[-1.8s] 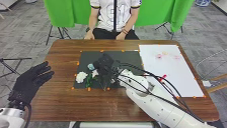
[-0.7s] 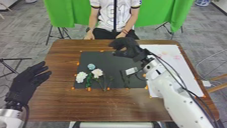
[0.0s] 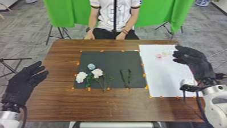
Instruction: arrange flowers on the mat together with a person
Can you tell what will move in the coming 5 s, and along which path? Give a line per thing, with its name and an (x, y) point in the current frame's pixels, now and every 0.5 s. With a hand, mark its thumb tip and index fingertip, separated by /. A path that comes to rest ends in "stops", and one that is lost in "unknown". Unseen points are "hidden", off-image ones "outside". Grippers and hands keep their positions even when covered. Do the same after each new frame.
pink flower head: (159, 57) (159, 57) (159, 57) (153, 58) (126, 61) (114, 71) (109, 74) stops
right robot hand: (173, 60)/(173, 55) (170, 75)/(170, 70) (167, 74)/(167, 70) (166, 74)/(166, 70) (166, 74)/(165, 70) (165, 74)/(165, 70) (160, 70)/(160, 66) (163, 60)/(163, 51) (171, 54)/(173, 43) (176, 54)/(179, 45) (174, 57)/(176, 50)
human hand on the left: (94, 38)/(90, 41) (96, 36)/(94, 39) (134, 50)/(136, 52) (151, 59)/(154, 61) (122, 56)/(124, 58) (106, 35)/(104, 40) (93, 34)/(90, 38) (89, 38)/(85, 41) stops

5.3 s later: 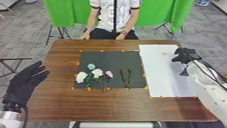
pink flower head: (177, 58) (178, 58) (149, 59) (123, 63) (125, 63) (125, 62) (125, 63) (125, 65) (125, 67) (125, 68) (124, 70)
right robot hand: (172, 60)/(175, 53) (177, 61)/(178, 55) (149, 62)/(148, 56) (124, 65)/(121, 59) (126, 65)/(123, 59) (126, 64)/(122, 58) (126, 65)/(122, 59) (126, 67)/(122, 61) (127, 68)/(122, 63) (126, 67)/(122, 63) (125, 64)/(123, 58)

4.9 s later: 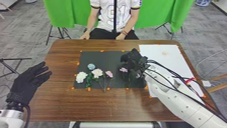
peach flower head: (165, 54) (165, 54) (165, 54) (165, 54) (165, 54) (163, 55) (151, 65) (137, 76) stops
right robot hand: (123, 66)/(121, 60) (136, 57)/(134, 52) (155, 60)/(154, 55) (170, 73)/(170, 69) (168, 76)/(168, 72) (165, 76)/(165, 72) (162, 75)/(162, 71) (160, 75)/(160, 71) (160, 75)/(159, 71) stops
human hand on the left: (89, 38)/(85, 41) (89, 38)/(85, 41) (89, 38)/(85, 41) (95, 34)/(94, 38) (124, 35)/(127, 39) (160, 51)/(165, 53) (149, 63)/(154, 64) (128, 64)/(132, 67) (100, 25)/(101, 29) (95, 31)/(94, 35) (90, 38)/(87, 41)

